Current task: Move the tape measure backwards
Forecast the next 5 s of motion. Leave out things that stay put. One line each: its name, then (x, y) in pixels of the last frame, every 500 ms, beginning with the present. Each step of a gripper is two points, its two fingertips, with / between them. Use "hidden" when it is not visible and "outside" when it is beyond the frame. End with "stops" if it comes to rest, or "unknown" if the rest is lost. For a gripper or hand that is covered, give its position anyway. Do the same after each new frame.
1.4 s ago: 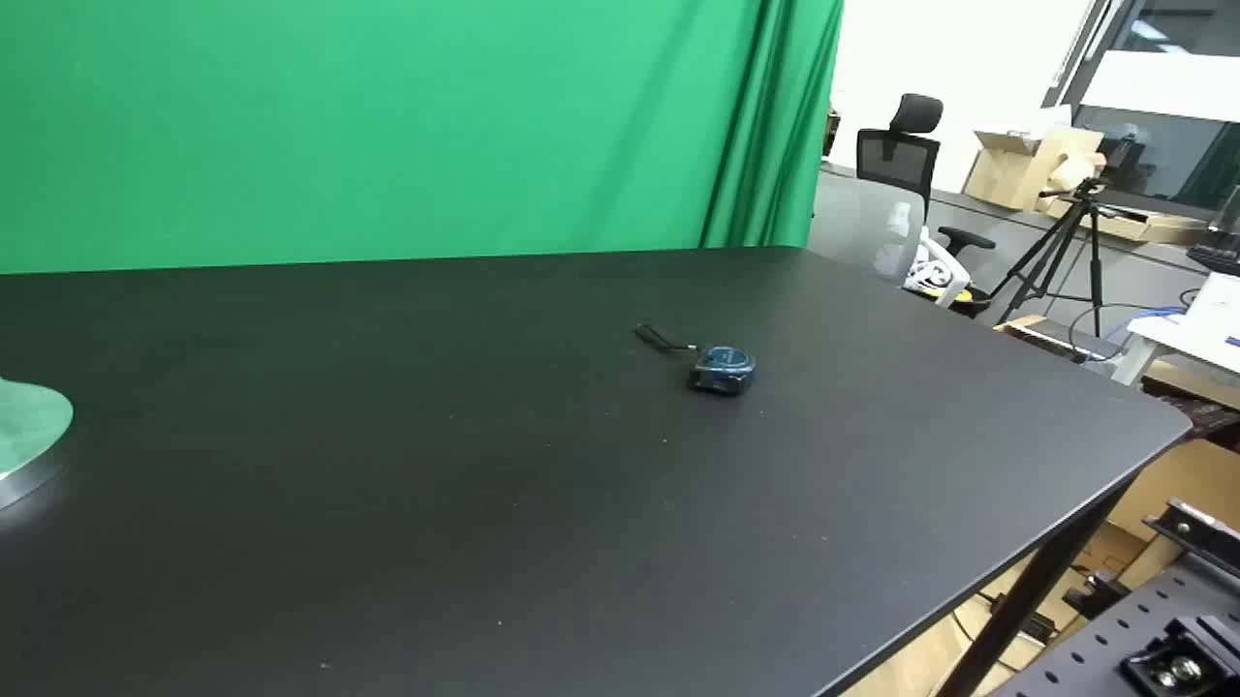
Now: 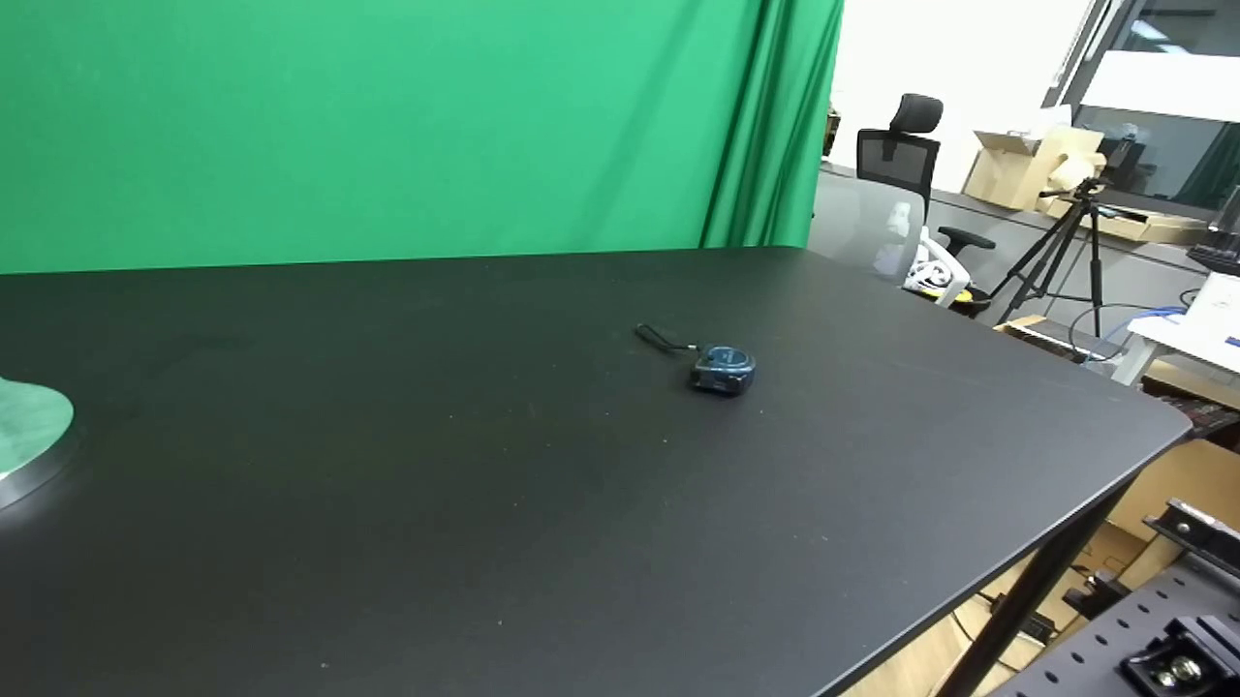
black robot gripper: outside outside (897, 107)/(901, 97) (870, 114)/(876, 104) (843, 174)/(849, 161) (815, 216)/(822, 198) (787, 257)/(796, 235) (759, 300)/(771, 274) (752, 350)/(766, 317) (741, 376)/(755, 340) (725, 388)/(739, 352)

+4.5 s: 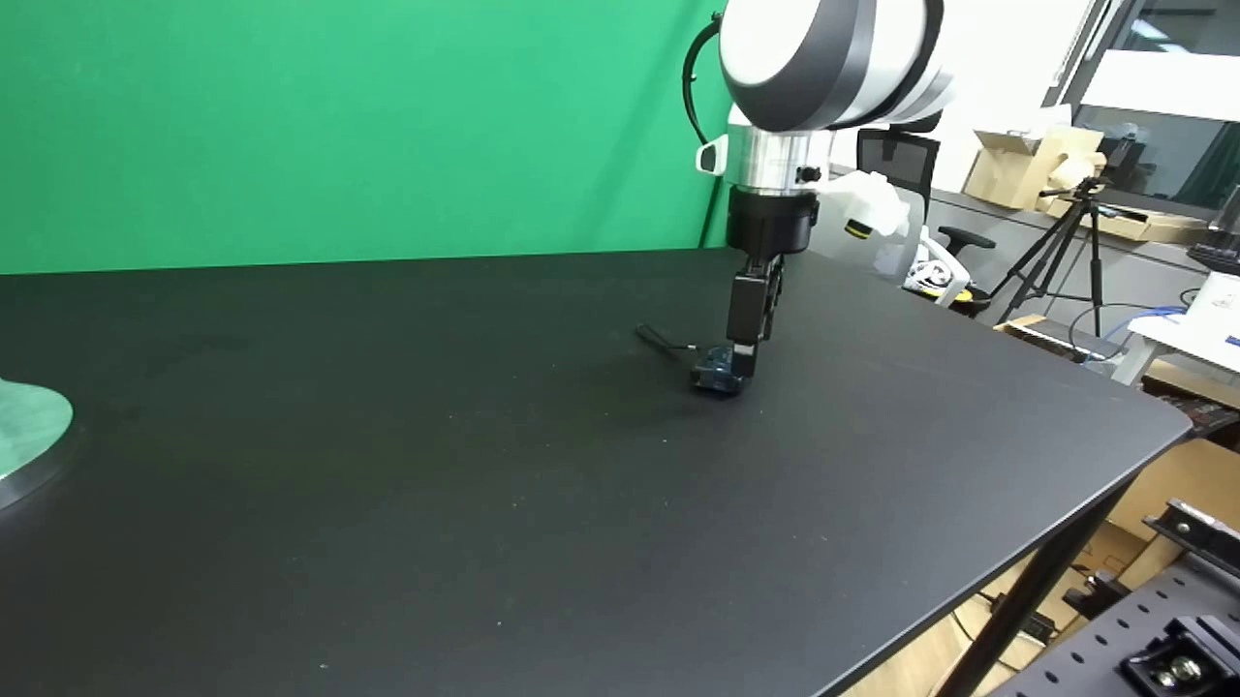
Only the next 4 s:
blue tape measure: (721, 370) (721, 370) (718, 369) (698, 361) (675, 343) (652, 325) (634, 317) (629, 324) (628, 325)
black robot gripper: (742, 376)/(756, 339) (725, 388)/(740, 351) (722, 390)/(730, 363) (702, 380)/(709, 355) (678, 361)/(687, 338) (655, 343)/(664, 321) (635, 334)/(645, 313) (626, 343)/(643, 313) (622, 323)/(645, 297)

